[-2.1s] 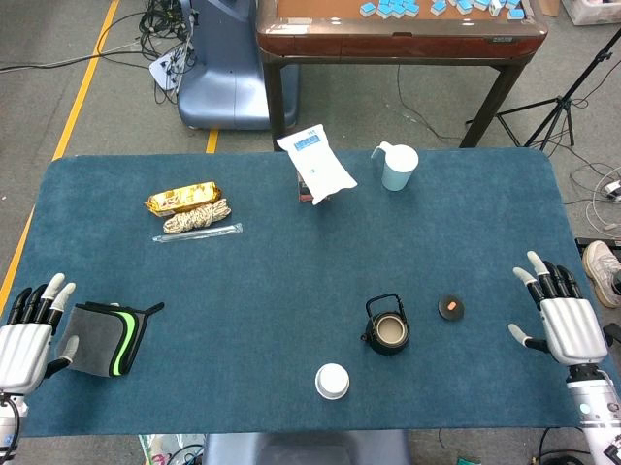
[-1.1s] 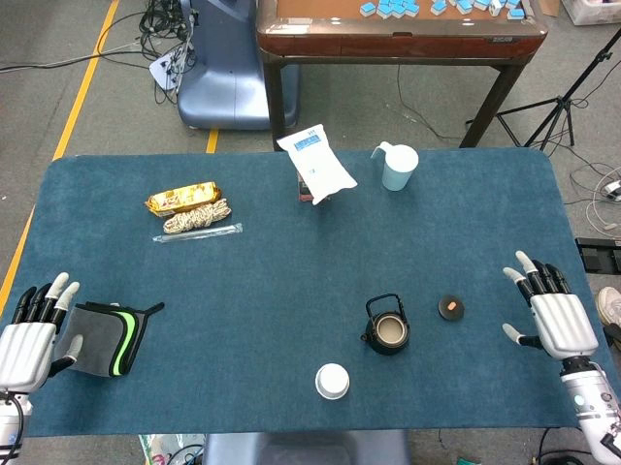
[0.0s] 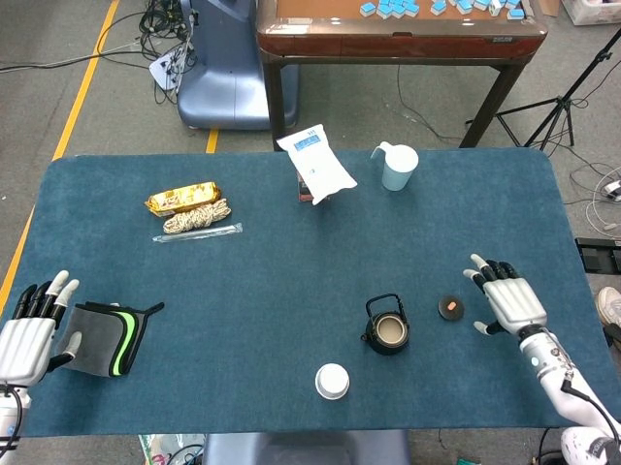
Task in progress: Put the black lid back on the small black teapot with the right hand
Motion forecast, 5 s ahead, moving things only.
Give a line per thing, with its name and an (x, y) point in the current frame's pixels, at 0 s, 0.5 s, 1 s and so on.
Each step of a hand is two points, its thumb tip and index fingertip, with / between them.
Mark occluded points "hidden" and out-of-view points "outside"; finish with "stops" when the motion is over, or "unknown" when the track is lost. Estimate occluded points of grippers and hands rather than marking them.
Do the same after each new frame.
left robot hand: (79, 333)/(77, 281) (78, 333)/(76, 281) (76, 333)/(74, 282) (74, 334)/(72, 283) (73, 335)/(71, 284) (71, 336)/(69, 285) (70, 337)/(68, 286) (69, 337)/(66, 286) stops
right robot hand: (475, 325)/(465, 272) (470, 327)/(458, 280) (464, 330)/(453, 286) (459, 330)/(449, 289) (456, 327)/(446, 289) (453, 326)/(443, 291) (452, 326)/(444, 294) (451, 326)/(444, 297) (451, 326)/(444, 297) (448, 326)/(442, 297) (444, 327)/(437, 297)

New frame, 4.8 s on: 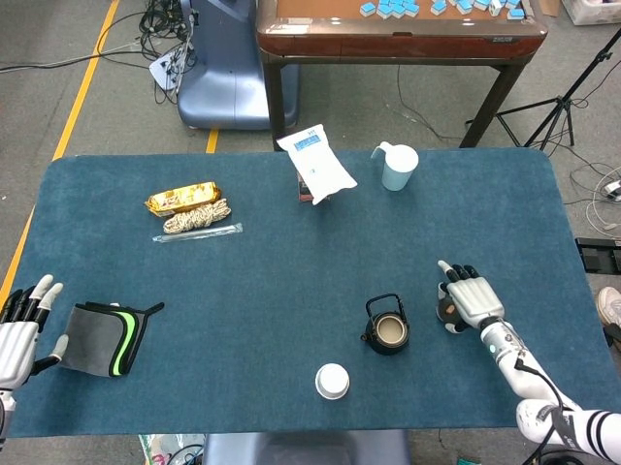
black teapot lid with orange knob: (449, 310) (442, 312) (430, 318) (416, 324) (402, 326) (393, 328) stops
left robot hand: (65, 336)/(61, 285) (66, 333)/(63, 282) (65, 332)/(63, 280) (62, 331)/(59, 278) (55, 332)/(51, 280) (51, 333)/(46, 281) (51, 333)/(45, 281) (52, 333)/(47, 281) (53, 332)/(48, 280) (51, 332)/(46, 280) (49, 333)/(43, 281)
right robot hand: (447, 325)/(441, 296) (441, 328)/(433, 297) (429, 335)/(420, 304) (416, 341)/(405, 309) (403, 343)/(391, 312) (399, 344)/(384, 309) (401, 344)/(383, 305) (405, 349)/(388, 310) (409, 356)/(391, 319) (408, 362)/(389, 327) (403, 362)/(385, 326)

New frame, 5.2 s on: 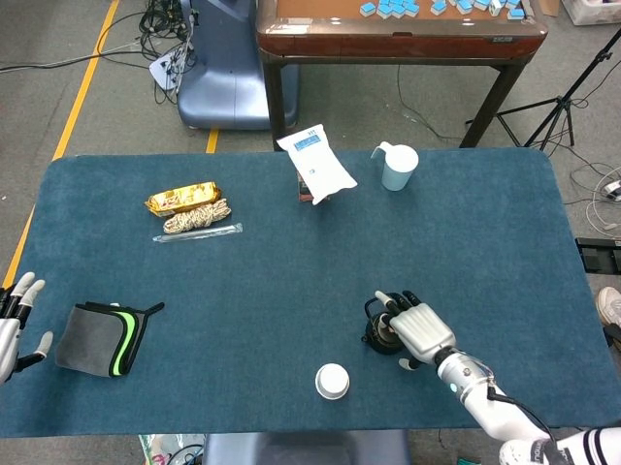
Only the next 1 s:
left robot hand: (49, 333)/(43, 282) (54, 330)/(49, 279) (67, 324)/(64, 272)
right robot hand: (401, 361)/(383, 325) (416, 344)/(400, 304) (456, 333)/(446, 290)

